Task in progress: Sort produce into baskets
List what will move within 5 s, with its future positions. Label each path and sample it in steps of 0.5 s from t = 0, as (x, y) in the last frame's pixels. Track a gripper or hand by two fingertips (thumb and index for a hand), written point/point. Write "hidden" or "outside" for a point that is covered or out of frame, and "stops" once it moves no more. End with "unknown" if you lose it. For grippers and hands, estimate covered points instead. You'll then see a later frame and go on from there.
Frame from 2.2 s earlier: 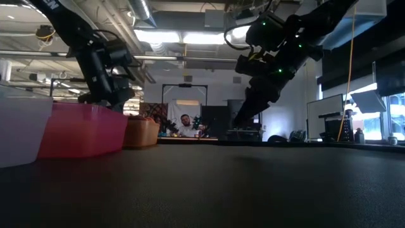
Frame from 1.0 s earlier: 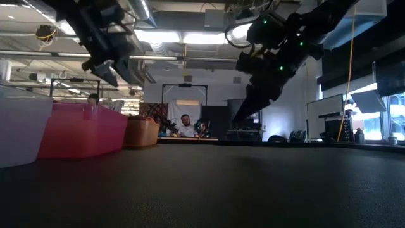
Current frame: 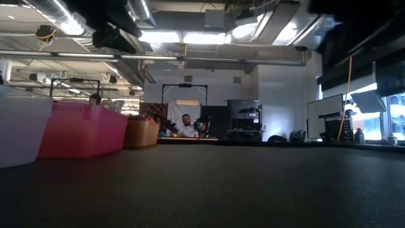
dark elongated vegetable: hidden hidden hidden hidden hidden (311, 70) (252, 46) (224, 30) (217, 26) (193, 30) (111, 32)
left gripper: (135, 53)/(141, 35) (134, 47)/(139, 28) (134, 44)/(137, 23) (135, 44)/(139, 24) (144, 42)/(146, 22) (163, 36)/(164, 14) (197, 30)/(199, 6) (215, 21)/(216, 3) (217, 19)/(217, 7) (193, 24)/(195, 14) (116, 35)/(119, 27)
right gripper: (316, 51)/(328, 66) outside outside outside outside (312, 64)/(320, 74) (253, 41)/(259, 49) (223, 25)/(228, 32) (220, 13)/(223, 20) (232, 4)/(232, 12) (255, 19)/(258, 24)

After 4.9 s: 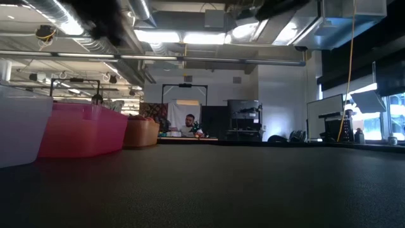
left gripper: (116, 35)/(119, 27) outside outside outside outside outside outside outside outside (67, 90)/(52, 79) (107, 72)/(99, 58)
right gripper: (255, 15)/(258, 20) (254, 35)/(258, 39) (256, 49)/(260, 54) (265, 45)/(269, 50) (270, 43)/(274, 48) outside outside outside outside outside outside

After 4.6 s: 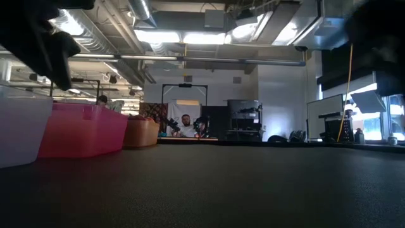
yellow produce item: hidden hidden (223, 50) (212, 41) (203, 24) (194, 16) (186, 7) (165, 15) (127, 49) (88, 83) (72, 107)
left gripper: (67, 90)/(52, 79) (117, 67)/(111, 53) (164, 47)/(167, 31) (184, 35)/(192, 15) (192, 23)/(200, 1) (192, 16)/(198, 1) (192, 10)/(197, 1) (174, 21)/(179, 15) (131, 59)/(137, 53) (88, 96)/(94, 90) (69, 119)/(77, 112)
right gripper: outside outside (215, 42)/(212, 51) (204, 38)/(200, 47) (197, 25)/(194, 35) outside outside outside outside (281, 87)/(283, 107) (281, 88)/(284, 109)

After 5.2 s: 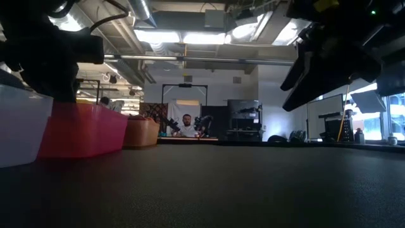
yellow produce item: (72, 114) (68, 130) hidden hidden hidden hidden hidden hidden hidden hidden hidden
left gripper: (68, 124)/(77, 118) (68, 125)/(81, 119) (82, 117)/(89, 113) (82, 117)/(89, 113) (82, 117)/(89, 113) (82, 117)/(89, 113) (82, 117)/(89, 113) (82, 117)/(89, 113) (83, 116)/(89, 112) (83, 115)/(89, 111) (93, 109)/(98, 106)
human hand on the left: outside outside outside outside (186, 130)/(188, 135) (217, 133)/(219, 138) (282, 133)/(285, 137) (327, 132)/(330, 136) outside outside outside

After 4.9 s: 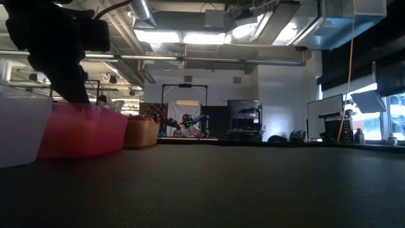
dark red apple: hidden hidden hidden (301, 127) (299, 132) (297, 132) (295, 132) stops
left gripper: (86, 113)/(91, 110) (123, 94)/(127, 90) (131, 102)/(137, 93) (137, 106)/(144, 95) (139, 105)/(145, 94) (144, 100)/(150, 88) (150, 95)/(155, 82) (162, 91)/(168, 77) (203, 91)/(210, 76) (244, 92)/(253, 76) (276, 94)/(287, 80)
right gripper: outside outside outside (296, 119)/(297, 124) (293, 116)/(295, 122) (299, 97)/(300, 104) (304, 77)/(305, 87) (312, 65)/(313, 77) (330, 88)/(331, 97) (347, 111)/(349, 118) (357, 124)/(359, 130)

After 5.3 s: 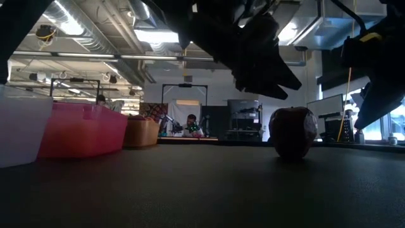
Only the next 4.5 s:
dark red apple: (293, 132) (293, 132) (293, 132) (293, 132) (293, 132) (277, 108) (230, 62) (159, 54) (114, 75) (103, 99)
left gripper: (287, 98)/(301, 87) (290, 95)/(304, 87) (290, 92)/(308, 84) (285, 112)/(306, 106) (291, 129)/(309, 120) (278, 106)/(292, 97) (230, 61)/(243, 53) (155, 53)/(169, 47) (107, 73)/(125, 68) (96, 97)/(115, 94)
right gripper: (355, 125)/(358, 130) (352, 124)/(355, 128) (351, 123)/(354, 128) (349, 122)/(352, 127) (347, 120)/(349, 125) (346, 120)/(348, 125) (345, 120)/(348, 125) (343, 118)/(346, 124) (339, 114)/(343, 122) (334, 113)/(341, 121)

